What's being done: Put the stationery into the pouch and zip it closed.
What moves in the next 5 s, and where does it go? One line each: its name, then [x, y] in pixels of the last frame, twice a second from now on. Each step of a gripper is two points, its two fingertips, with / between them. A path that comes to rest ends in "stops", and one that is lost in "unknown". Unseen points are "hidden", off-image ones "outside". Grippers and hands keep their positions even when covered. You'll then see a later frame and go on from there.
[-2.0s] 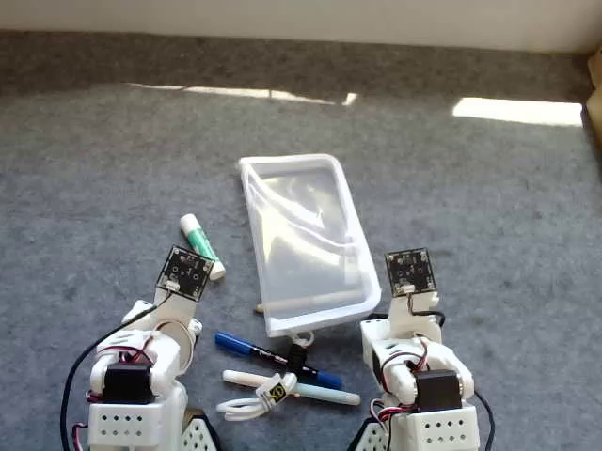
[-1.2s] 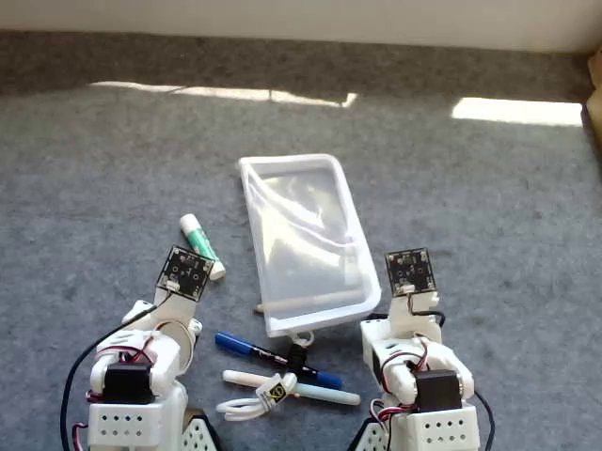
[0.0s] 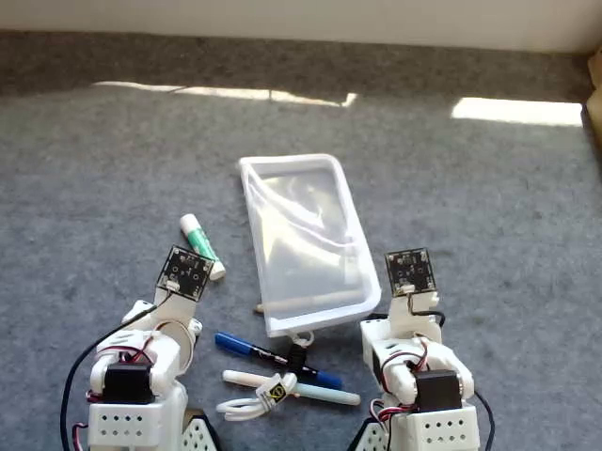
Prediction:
right gripper: [396, 331]/[404, 330] [396, 331]/[404, 330] [401, 331]/[410, 330] [406, 331]/[415, 331] [413, 327]/[422, 327] [421, 322]/[430, 322] [415, 321]/[426, 319] [353, 337]/[372, 329] [318, 352]/[340, 340] [300, 365]/[322, 352] [283, 378]/[305, 365]

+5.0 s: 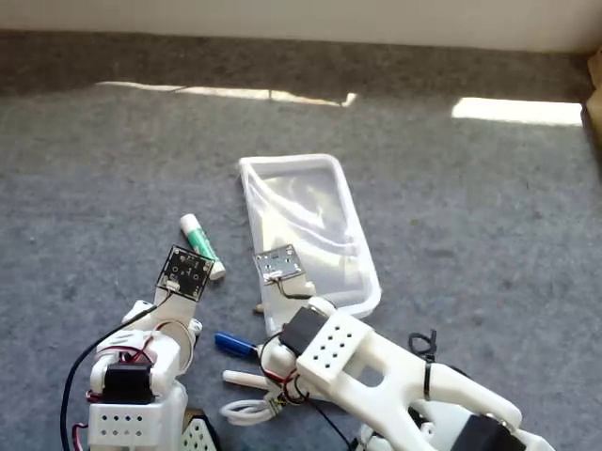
translucent zipper pouch: [307, 242] [306, 241] [305, 234] [301, 225] [301, 216] [309, 203] [309, 200] [309, 195] [308, 194] [305, 192] [299, 187]
left gripper: [175, 318]/[182, 320] [175, 318]/[182, 320] [175, 318]/[182, 320] [175, 318]/[182, 320] [175, 318]/[182, 320] [174, 314]/[182, 317] [168, 288]/[184, 292] [159, 264]/[212, 276] [161, 259]/[251, 275] [178, 252]/[261, 264] [190, 250]/[253, 257]
right gripper: [283, 378]/[305, 365] [296, 368]/[306, 361] [304, 352]/[315, 346] [300, 330]/[310, 323] [294, 313]/[305, 306] [305, 295]/[315, 288] [304, 292]/[314, 286] [295, 291]/[305, 284] [282, 294]/[292, 287] [278, 297]/[288, 289] [272, 300]/[281, 292]

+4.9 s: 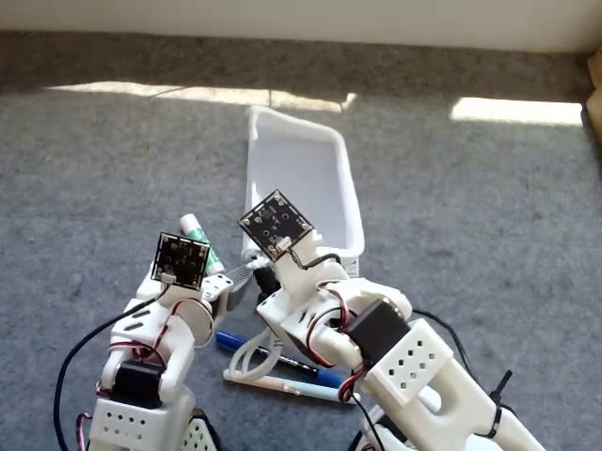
translucent zipper pouch: [300, 189] [293, 179] [297, 184] [296, 188] [285, 201] [281, 207] [277, 209] [277, 210] [277, 210] [272, 210] [266, 210]
left gripper: [189, 250]/[260, 259] [192, 249]/[228, 247] [187, 251]/[244, 256] [196, 250]/[238, 255] [201, 251]/[216, 252] [202, 251]/[210, 253] [198, 250]/[206, 252] [198, 250]/[205, 252] [198, 250]/[205, 252] [193, 250]/[200, 252] [187, 250]/[194, 252]
right gripper: [272, 301]/[281, 292] [271, 300]/[280, 291] [272, 305]/[282, 297] [275, 312]/[284, 303] [298, 301]/[308, 292] [331, 283]/[341, 274] [358, 275]/[380, 265] [336, 299]/[359, 285] [301, 331]/[322, 312] [293, 338]/[315, 319] [292, 340]/[315, 320]

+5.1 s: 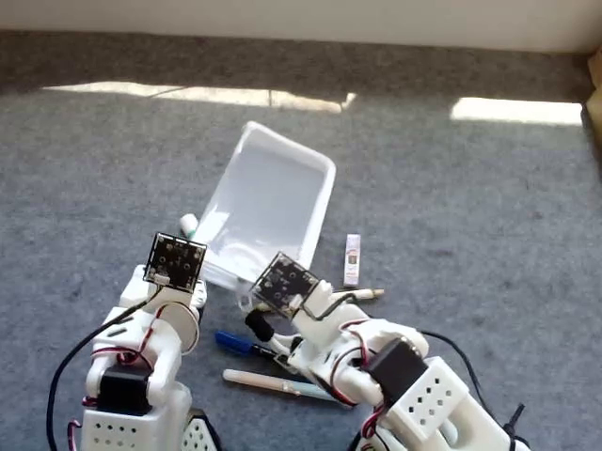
right gripper: [292, 340]/[315, 320] [283, 350]/[306, 331] [292, 351]/[309, 334] [310, 356]/[323, 342] [349, 346]/[359, 336] [394, 324]/[403, 316] [413, 319]/[422, 310] [407, 315]/[416, 306] [341, 341]/[352, 330] [294, 332]/[314, 316] [282, 331]/[305, 316]

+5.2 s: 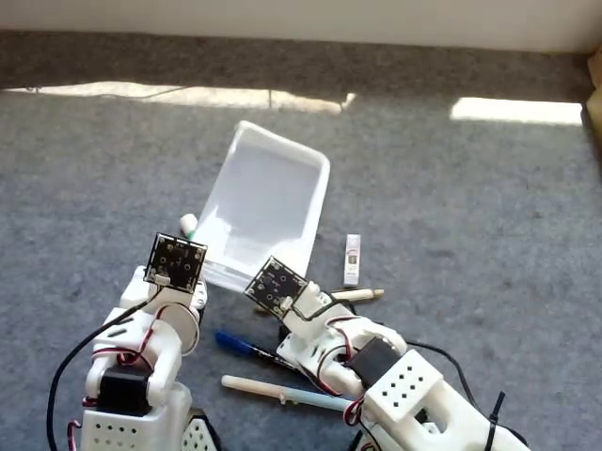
translucent zipper pouch: [262, 210] [262, 210] [265, 211] [265, 216] [265, 216] [261, 213] [255, 211] [249, 209] [246, 201] [242, 196] [237, 196]
left gripper: [187, 251]/[195, 253] [187, 251]/[195, 253] [187, 257]/[196, 260] [185, 262]/[195, 266] [188, 257]/[196, 260] [187, 245]/[195, 248] [180, 233]/[188, 236] [174, 220]/[181, 223] [170, 195]/[178, 198] [168, 184]/[175, 187] [164, 193]/[171, 196]
right gripper: [280, 332]/[304, 317] [284, 337]/[305, 319] [284, 333]/[297, 321] [285, 332]/[296, 321] [288, 325]/[299, 315] [297, 312]/[311, 301] [311, 296]/[330, 283] [325, 281]/[349, 266] [333, 277]/[359, 264] [336, 282]/[364, 273] [339, 279]/[367, 272]

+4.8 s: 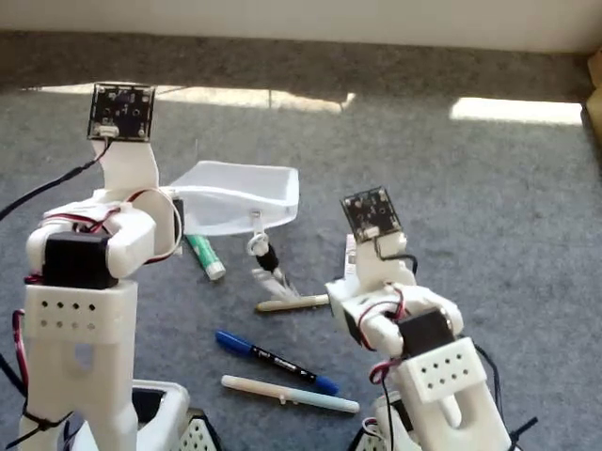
translucent zipper pouch: [236, 197] [238, 195] [240, 192] [240, 190] [242, 186] [245, 180] [249, 178] [254, 174] [257, 173] [262, 165] [252, 154]
lavender rectangular eraser: [352, 260] [352, 260] [352, 260] [352, 260] [352, 260] [353, 260] [357, 257] hidden [368, 220] [333, 203] [307, 156]
left gripper: [163, 190]/[169, 193] [166, 198]/[172, 201] [169, 195]/[176, 198] [172, 190]/[179, 193] [176, 184]/[183, 187] [181, 178]/[188, 180] [186, 172]/[192, 175] [191, 164]/[198, 167] [194, 161]/[200, 163] [196, 155]/[202, 158] [180, 148]/[186, 150]
right gripper: [340, 282]/[367, 273] [339, 275]/[367, 269] [339, 270]/[365, 266] [340, 266]/[363, 263] [341, 263]/[361, 261] [344, 259]/[362, 258] [349, 251]/[366, 249] [356, 237]/[374, 236] [357, 209]/[378, 207] [317, 192]/[344, 190] [277, 133]/[312, 131]

